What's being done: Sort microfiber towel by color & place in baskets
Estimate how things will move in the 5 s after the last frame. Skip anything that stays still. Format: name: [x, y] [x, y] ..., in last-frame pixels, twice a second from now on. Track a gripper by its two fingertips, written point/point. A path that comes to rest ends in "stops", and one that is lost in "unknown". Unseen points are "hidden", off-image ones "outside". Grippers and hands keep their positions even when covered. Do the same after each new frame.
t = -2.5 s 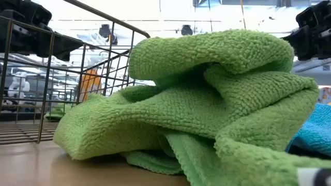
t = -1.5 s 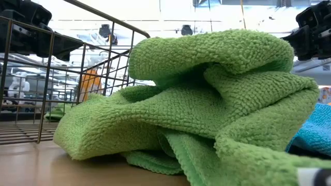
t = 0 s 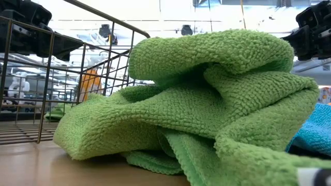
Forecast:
robot's left gripper: [82, 45]/[81, 44] [82, 45]/[81, 44] [82, 45]/[81, 44] [82, 45]/[81, 44] [82, 45]/[81, 44] [82, 45]/[81, 44] [82, 45]/[81, 44] [82, 45]/[81, 44] [82, 45]/[81, 44] [83, 47]/[81, 47] [83, 30]/[83, 29]
robot's right gripper: [264, 45]/[264, 45] [264, 45]/[264, 45] [264, 45]/[264, 45] [264, 45]/[264, 45] [264, 43]/[264, 43] [264, 43]/[264, 43] [263, 25]/[263, 25] outside outside outside outside

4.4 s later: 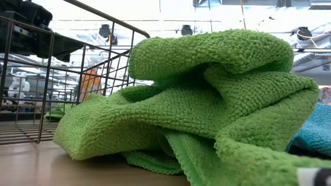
blue towel with white tag: [313, 129] [313, 129] [313, 129] [313, 129] [313, 129] [313, 129] [313, 129] [313, 129] [313, 131] [313, 134] [296, 100]
robot's left gripper: [83, 47]/[81, 46] [85, 38]/[84, 38] outside outside outside outside outside outside stops
robot's right gripper: outside outside [208, 1]/[208, 1] [202, 20]/[202, 20] [237, 30]/[237, 30] [292, 1]/[292, 1] outside outside/[304, 83] outside/[288, 108] outside/[318, 139] outside

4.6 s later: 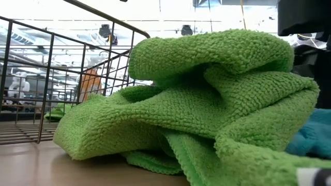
blue towel with white tag: [312, 134] [291, 92] [270, 49] [248, 15] [220, 11] [198, 9] [180, 10] [173, 8] [174, 6] [176, 4] hidden
robot's right gripper: outside/[323, 142] outside [294, 15]/[293, 15] outside outside outside outside outside outside outside outside

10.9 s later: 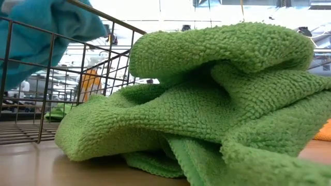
blue towel with white tag: [39, 35] [36, 66] [34, 94] [33, 96] [33, 97] [32, 99] [35, 101] stops
wire basket: [58, 83] [58, 83] [58, 83] [62, 83] [65, 83] stops
robot's left gripper: [63, 15]/[61, 14] [58, 56]/[57, 56] [54, 85]/[54, 85] [47, 91]/[45, 91] [31, 96]/[26, 96] [47, 85]/[42, 85] [47, 74]/[39, 69] [80, 36]/[77, 29] [98, 46]/[101, 46] [120, 50]/[123, 50] [120, 83]/[122, 83]
robot's right gripper: outside outside outside outside outside outside outside outside outside outside/[164, 6] [154, 19]/[161, 22]

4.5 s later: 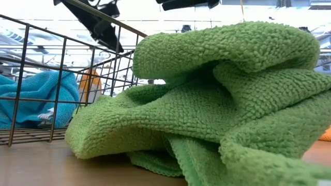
plain blue towel: hidden hidden hidden hidden hidden [122, 76] [123, 44] [123, 37] [126, 35] [134, 24] [134, 24]
robot's left gripper: [119, 52]/[122, 52] [119, 86]/[122, 86] [116, 106]/[120, 107] [118, 114]/[120, 115] [121, 102]/[121, 103] [126, 49]/[126, 49] [120, 8]/[120, 8] outside outside outside outside
robot's right gripper: [157, 1]/[163, 8] [154, 19]/[161, 23] [154, 20]/[161, 24] [155, 22]/[162, 26] [155, 22]/[162, 26] [152, 45]/[160, 45] [138, 21]/[148, 25] outside outside outside/[143, 4] outside

